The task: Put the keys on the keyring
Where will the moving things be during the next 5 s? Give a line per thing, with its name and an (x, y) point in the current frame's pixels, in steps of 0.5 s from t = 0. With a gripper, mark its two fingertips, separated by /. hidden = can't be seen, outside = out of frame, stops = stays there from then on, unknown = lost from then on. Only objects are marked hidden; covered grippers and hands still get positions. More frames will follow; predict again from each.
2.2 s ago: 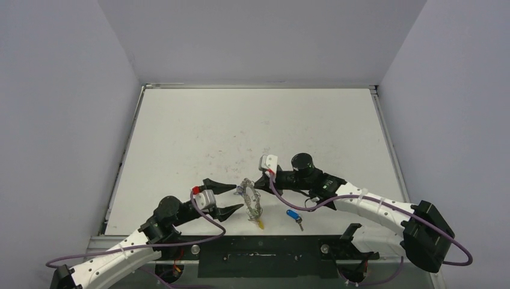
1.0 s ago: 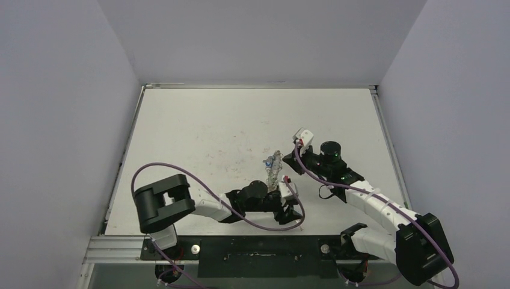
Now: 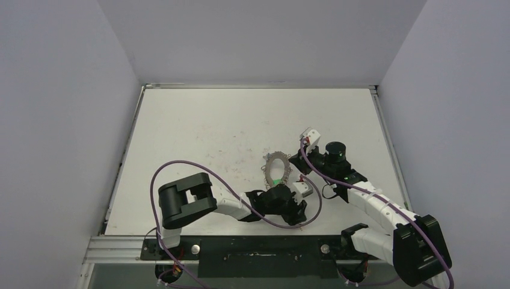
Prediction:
large metal keyring: (277, 168) (277, 169) (276, 170) (269, 176) (257, 184) (252, 193) (249, 199) (241, 202) stops
key with blue tag: (296, 219) (294, 220) (280, 212) (252, 192) (239, 197) (243, 202) stops
robot's left gripper: (302, 212)/(306, 218) (302, 217)/(303, 218) (284, 205)/(285, 207) (248, 185)/(249, 186) (240, 190)/(241, 192) (243, 195)/(244, 197) (244, 197)/(244, 199) (250, 194)/(250, 196) (248, 197)/(249, 198) (244, 196)/(245, 198) (249, 192)/(250, 194)
robot's right gripper: (290, 159)/(291, 158) (290, 160)/(291, 159) (289, 162)/(290, 161) (280, 168)/(281, 167) (266, 179)/(267, 177) (258, 192)/(258, 191) (253, 197)/(253, 195) (249, 200)/(249, 198) stops

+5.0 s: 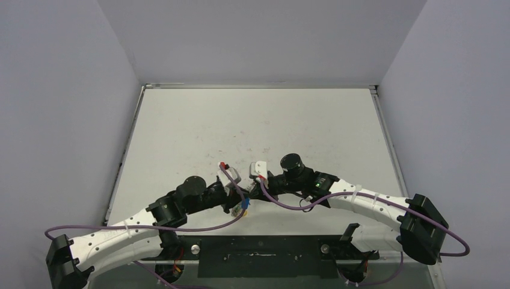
large metal keyring: (242, 200) (243, 200) (243, 199) (243, 199) (243, 199) (243, 199) (243, 199) (243, 202) (243, 204) (246, 205) (248, 209)
robot's left gripper: (249, 192)/(250, 194) (249, 192)/(250, 194) (247, 194)/(248, 195) (246, 195)/(247, 197) (249, 192)/(250, 193) (246, 189)/(247, 191) (246, 188)/(247, 190) (238, 183)/(246, 191) (235, 182)/(243, 190) (239, 187)/(247, 199) (241, 191)/(246, 195)

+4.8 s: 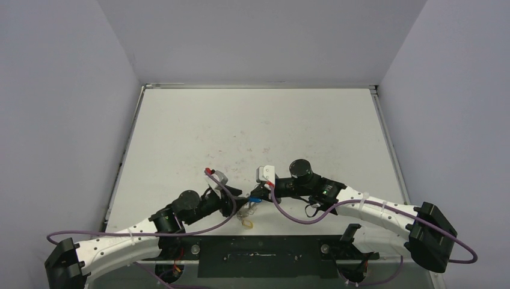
key with blue tag: (254, 200) (252, 203) (253, 203) (250, 204) (251, 202) (253, 200) (243, 201) (242, 199) hidden hidden hidden

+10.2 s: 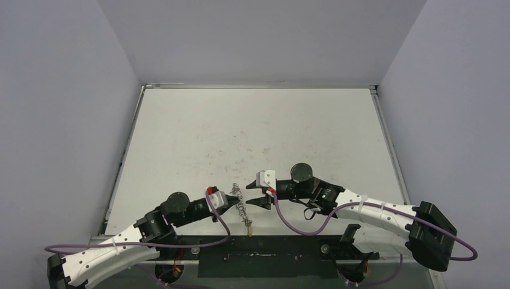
robot's left gripper: (239, 198)/(240, 200) (240, 198)/(241, 200) (242, 199)/(243, 201) (240, 195)/(241, 200) (234, 196)/(237, 204) (235, 198)/(236, 200) (233, 194)/(237, 202) (235, 194)/(237, 198) (236, 195)/(237, 197) (235, 193)/(238, 200) (228, 190)/(232, 198)
robot's right gripper: (246, 201)/(246, 188) (246, 202)/(244, 191) (243, 200)/(242, 195) (241, 198)/(241, 197) stops

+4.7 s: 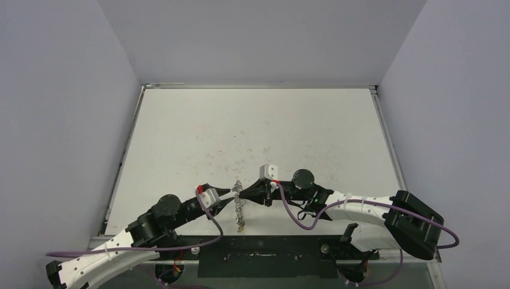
robot's left gripper: (231, 190)/(234, 197) (232, 191)/(235, 199) (238, 195)/(239, 198) (238, 195)/(239, 198) (239, 193)/(241, 198) (240, 195)/(241, 197) (241, 197)/(242, 199) (244, 194)/(245, 196) (246, 193)/(246, 195) (245, 194)/(246, 196) (235, 192)/(239, 202)
robot's right gripper: (239, 195)/(239, 193) (239, 196)/(239, 195) (240, 198)/(240, 196) (240, 197)/(240, 195) (241, 198)/(241, 196) (241, 199)/(241, 197) (244, 197)/(245, 187) (249, 198)/(251, 187) (248, 199)/(248, 193) (246, 197)/(246, 195) (244, 197)/(244, 195)

